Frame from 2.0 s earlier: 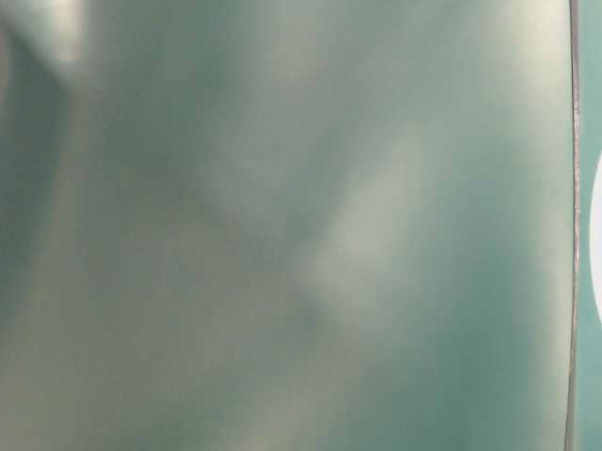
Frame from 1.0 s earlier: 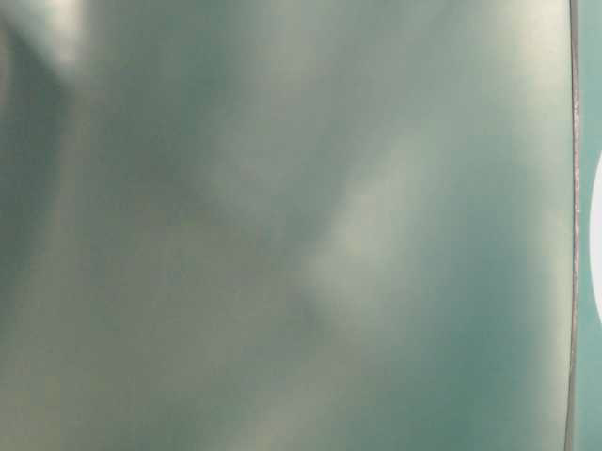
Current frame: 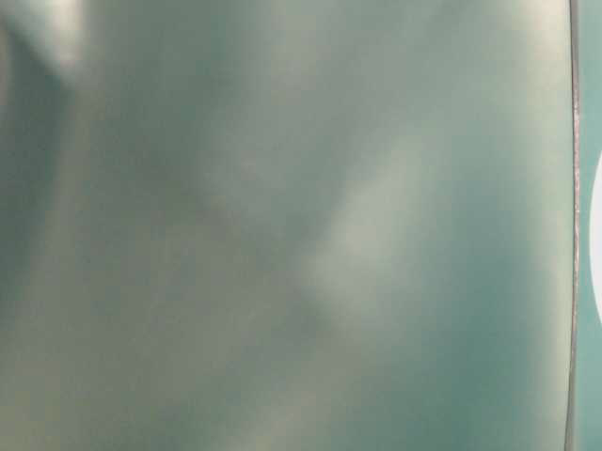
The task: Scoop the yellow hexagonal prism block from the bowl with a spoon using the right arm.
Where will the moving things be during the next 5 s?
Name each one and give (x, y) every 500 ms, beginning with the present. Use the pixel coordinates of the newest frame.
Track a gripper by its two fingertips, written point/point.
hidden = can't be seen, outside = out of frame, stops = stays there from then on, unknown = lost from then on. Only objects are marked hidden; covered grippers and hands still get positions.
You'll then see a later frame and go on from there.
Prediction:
red plastic spoon: hidden hidden hidden hidden hidden hidden (600, 85) (564, 113) (553, 113) (556, 106) (566, 92)
robot's right gripper: outside outside outside outside outside outside outside (520, 57)/(515, 70) (533, 103)/(535, 106) (560, 121)/(556, 124) outside/(600, 112)

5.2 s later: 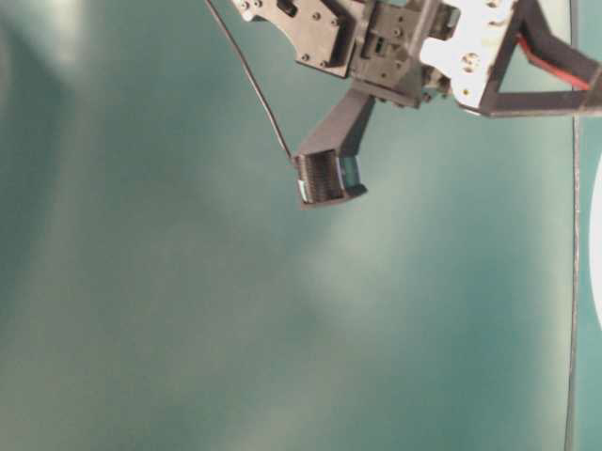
red plastic spoon: (572, 82) (581, 103) hidden (567, 140) (561, 164) (564, 195) (561, 182) (565, 186) (556, 186) (554, 193) (560, 208)
white bowl: (596, 241) (592, 305) (592, 310) (596, 297) stops
robot's right gripper: outside outside outside (546, 136)/(541, 143) (535, 149)/(530, 155) (534, 205)/(529, 206) (531, 171)/(524, 173) (542, 187)/(534, 187) (581, 185)/(568, 185) outside outside

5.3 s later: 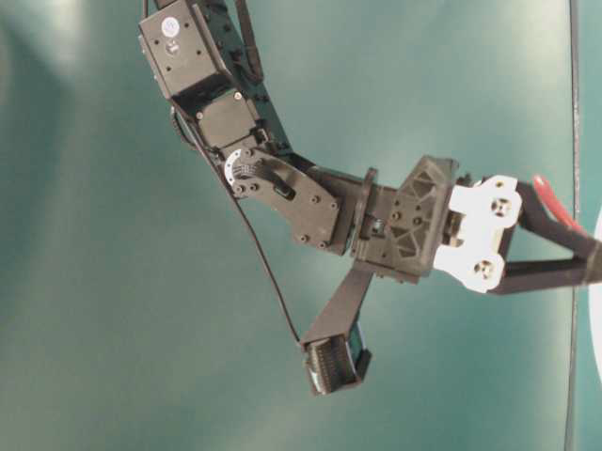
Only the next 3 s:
red plastic spoon: (564, 216) (556, 238) (539, 266) (511, 302) (470, 324) (380, 283) (337, 252)
yellow hexagonal block: hidden hidden hidden hidden (482, 387) (383, 338) (336, 303)
robot's right gripper: outside outside (577, 314)/(562, 299) (526, 321)/(518, 305) (432, 307)/(436, 291) (335, 250)/(352, 241) (299, 216)/(320, 210)

